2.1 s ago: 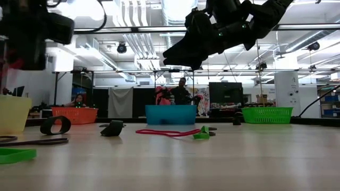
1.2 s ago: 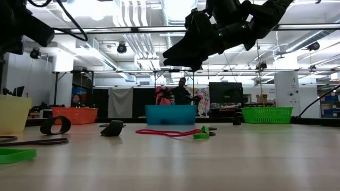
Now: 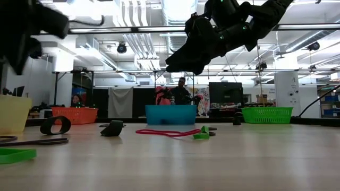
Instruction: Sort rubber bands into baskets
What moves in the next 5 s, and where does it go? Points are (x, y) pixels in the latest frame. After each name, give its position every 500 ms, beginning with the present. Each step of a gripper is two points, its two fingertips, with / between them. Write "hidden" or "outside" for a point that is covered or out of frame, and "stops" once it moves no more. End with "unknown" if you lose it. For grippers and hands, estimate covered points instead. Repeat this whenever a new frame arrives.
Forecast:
wide black rubber band: (55, 125) (55, 125) (55, 125) (51, 127) (57, 121) (107, 77) (148, 46) (150, 50) (154, 46) (155, 44) (157, 47)
robot's left gripper: (19, 74)/(15, 67) (74, 91)/(77, 87) (62, 119)/(67, 119) (53, 123)/(57, 125) (55, 124)/(55, 124) (127, 65)/(127, 65) (152, 48)/(152, 48) (152, 45)/(152, 45) (156, 41)/(156, 41) stops
robot's right gripper: (167, 62)/(167, 68) (173, 62)/(173, 68) (177, 58)/(176, 65) (177, 59)/(176, 65) (177, 59)/(176, 66) (174, 51)/(172, 57) (166, 40)/(168, 43) (164, 40)/(169, 48) (161, 36)/(166, 46) (156, 39)/(161, 47) (157, 43)/(157, 43)

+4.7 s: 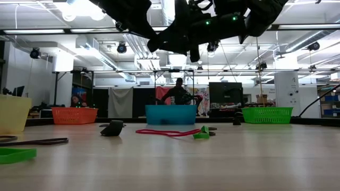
wide black rubber band: (154, 45) (159, 49) (171, 66) (171, 98) hidden hidden hidden hidden hidden hidden hidden
robot's left gripper: (157, 39)/(157, 39) (156, 39)/(156, 39) (144, 43)/(148, 44) (126, 53)/(129, 54) (124, 58)/(127, 59) (122, 63)/(124, 62) (123, 77)/(121, 77) (122, 104)/(119, 105) (107, 128)/(104, 129) (110, 127)/(110, 127) (118, 103)/(118, 103)
robot's right gripper: (155, 39)/(159, 46) (157, 43)/(157, 43) (166, 63)/(166, 63) (170, 92)/(170, 92) (165, 94)/(170, 95) (180, 86)/(184, 88) (203, 69)/(206, 71) (205, 63)/(208, 66) (205, 63)/(208, 67) (204, 62)/(206, 66) (204, 65)/(206, 69)

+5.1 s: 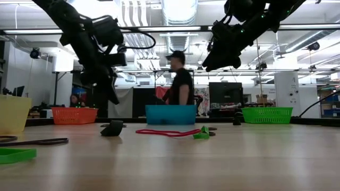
thin black rubber band: (113, 126) (113, 126) (116, 122) (130, 104) (149, 73) (162, 65) (161, 64) (157, 75) (219, 92) (255, 105) hidden
robot's left gripper: (117, 104)/(117, 104) (111, 126)/(110, 128) (112, 127)/(112, 127) (133, 88)/(133, 88) (150, 59)/(150, 59) (165, 49)/(165, 49) (166, 45)/(166, 45) (165, 49)/(165, 46) (151, 55)/(152, 48) (148, 64)/(148, 56) (151, 64)/(152, 57)
robot's right gripper: (203, 65)/(206, 69) (203, 65)/(206, 68) (202, 64)/(205, 67) (198, 61)/(200, 64) (192, 44)/(194, 48) (169, 60)/(173, 66) (156, 60)/(159, 63) (157, 62)/(157, 62) (216, 83)/(216, 83) (254, 96)/(254, 96) (262, 105)/(264, 104)

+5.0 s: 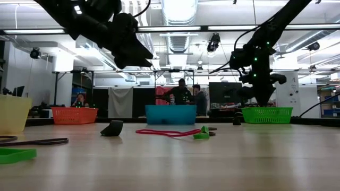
wide black rubber band: (112, 128) (112, 128) (112, 128) (112, 128) (112, 128) (112, 128) (112, 128) (112, 128) (121, 120) (155, 75) (164, 38)
robot's left gripper: (151, 64)/(152, 57) (146, 77)/(147, 70) (137, 79)/(133, 71) (148, 76)/(145, 69) (158, 109)/(156, 108) (161, 126)/(158, 128) (130, 116)/(121, 117) (116, 126)/(104, 125) (119, 124)/(118, 124) (155, 79)/(155, 79) (166, 41)/(166, 41)
robot's right gripper: (262, 105)/(264, 104) (252, 103)/(258, 100) (220, 82)/(225, 82) (206, 67)/(210, 69) (205, 57)/(208, 60) (211, 69)/(213, 71) (210, 70)/(213, 71) (210, 70)/(212, 71) (209, 69)/(212, 71) (199, 53)/(199, 58) (180, 38)/(181, 41)

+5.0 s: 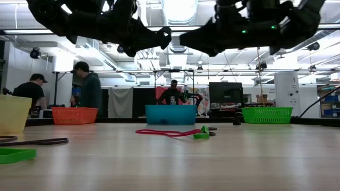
wide black rubber band: (164, 38) (163, 43) (164, 44) (167, 51) (184, 83) (177, 101) hidden hidden hidden hidden hidden
robot's left gripper: (166, 41)/(166, 41) (165, 44)/(165, 44) (165, 44)/(165, 44) (159, 61)/(162, 58) (139, 73)/(141, 70) (121, 81)/(122, 77) (115, 86)/(115, 80) (69, 88)/(65, 77) (14, 98)/outside (4, 129)/outside (7, 130)/outside
robot's right gripper: (180, 38)/(181, 41) (160, 36)/(163, 39) (161, 35)/(161, 36) (165, 44)/(165, 44) (181, 83)/(181, 83) (174, 94)/(174, 94) (173, 92)/(175, 92) (172, 75)/(175, 76) (189, 47)/(190, 50) (203, 36)/(203, 41) (202, 39)/(203, 43)

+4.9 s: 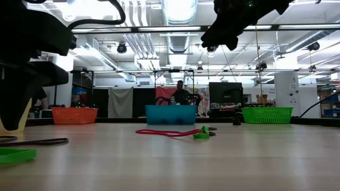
long thin black rubber band: (29, 141) (29, 141) (29, 140) (47, 130) (54, 135) (54, 136) stops
green rubber band: hidden hidden hidden (22, 130) (25, 136) (25, 137) (36, 127) (71, 89) (86, 79) (77, 96) hidden
robot's left gripper: (10, 129)/outside (2, 134)/outside outside (11, 126)/(11, 126) (48, 118)/(38, 121) (15, 130)/outside (11, 146)/(10, 147) (76, 63)/(76, 63) (91, 68)/(91, 68) (77, 88)/(77, 88) (77, 99)/(79, 101)

